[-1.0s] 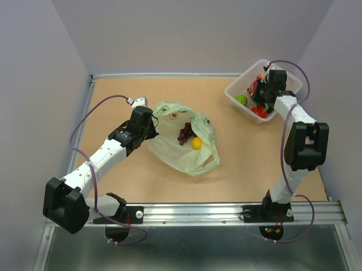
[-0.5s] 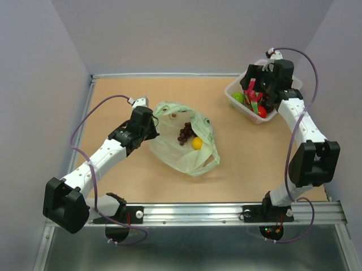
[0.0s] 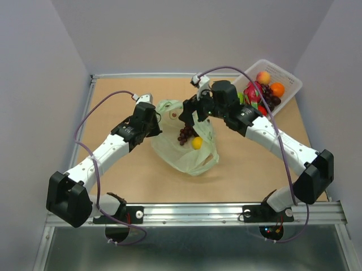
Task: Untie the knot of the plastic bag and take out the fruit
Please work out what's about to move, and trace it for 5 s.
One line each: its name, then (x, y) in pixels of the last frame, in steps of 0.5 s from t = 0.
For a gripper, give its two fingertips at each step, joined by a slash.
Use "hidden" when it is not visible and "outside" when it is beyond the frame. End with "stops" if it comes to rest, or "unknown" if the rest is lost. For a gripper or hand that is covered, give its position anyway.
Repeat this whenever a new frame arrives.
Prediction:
yellow lemon: (197, 143) (198, 142) (201, 142) hidden (192, 135) (184, 116) hidden hidden (277, 97) stops
robot's right gripper: (179, 117)/(191, 106) (177, 143)/(187, 135) (192, 145)/(203, 135) (198, 151)/(209, 142) (184, 142)/(194, 132) (184, 117)/(195, 108) (257, 75)/(272, 79) (272, 83)/(286, 90) (270, 77)/(286, 85) (203, 93)/(220, 88) (185, 130)/(192, 121)

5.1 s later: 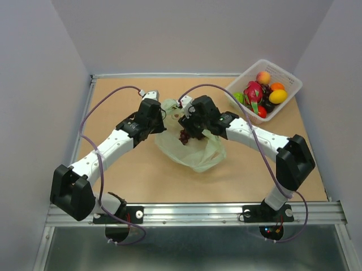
pale green plastic bag: (189, 136) (192, 133) (192, 135) (189, 137) (184, 138) (176, 136) (175, 136) (171, 135) (154, 129) (145, 130) (143, 130)
bunch of dark red grapes: (191, 133) hidden (188, 130) (183, 128) (182, 121) (210, 89) (257, 73) (271, 84) stops
robot's left gripper: (162, 125)/(162, 125) (163, 126)/(163, 126) (163, 128)/(163, 128) (161, 126)/(161, 126) (156, 125)/(156, 125) (145, 128)/(145, 128) (143, 129)/(143, 129) (141, 129)/(141, 129) (120, 122)/(120, 122) (104, 132)/(121, 121) (69, 155)/(88, 145)
robot's right gripper: (186, 131)/(193, 122) (192, 134)/(200, 122) (194, 130)/(195, 129) (185, 130)/(185, 128) (178, 123)/(178, 121) (218, 81)/(219, 80) (265, 70)/(271, 71) (264, 61)/(284, 65) (264, 88)/(284, 91) (287, 117)/(310, 120) (289, 135)/(315, 138)

